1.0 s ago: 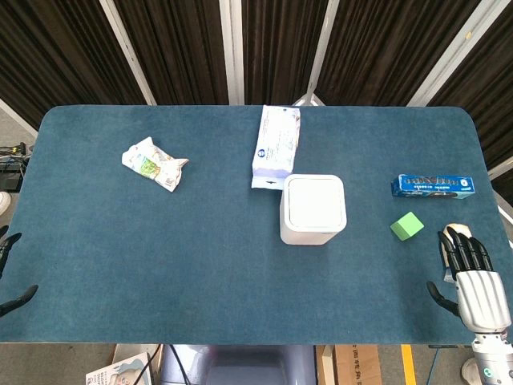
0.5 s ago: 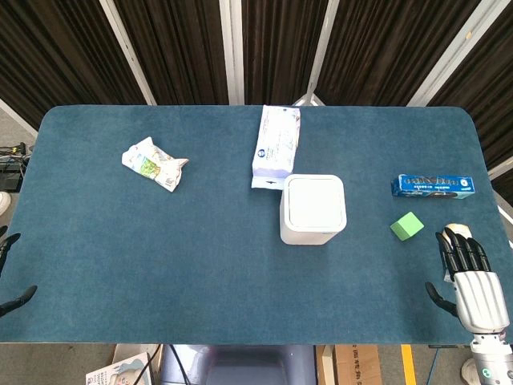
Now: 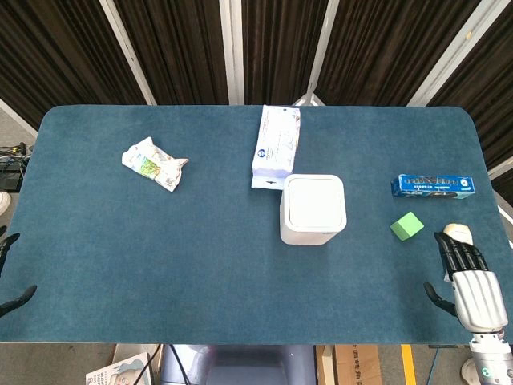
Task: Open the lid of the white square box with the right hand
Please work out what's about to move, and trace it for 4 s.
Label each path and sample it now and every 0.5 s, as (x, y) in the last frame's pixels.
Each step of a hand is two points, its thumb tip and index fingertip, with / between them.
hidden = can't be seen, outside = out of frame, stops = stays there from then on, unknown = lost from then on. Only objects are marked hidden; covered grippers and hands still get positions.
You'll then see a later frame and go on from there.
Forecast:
right hand: (426, 284)/(435, 233) (394, 274)/(390, 231) (364, 264)/(347, 229) (342, 254)/(322, 223) (329, 246)/(311, 218) (329, 245)/(313, 217) (346, 245)/(345, 193) (401, 268)/(409, 219) (423, 280)/(430, 233)

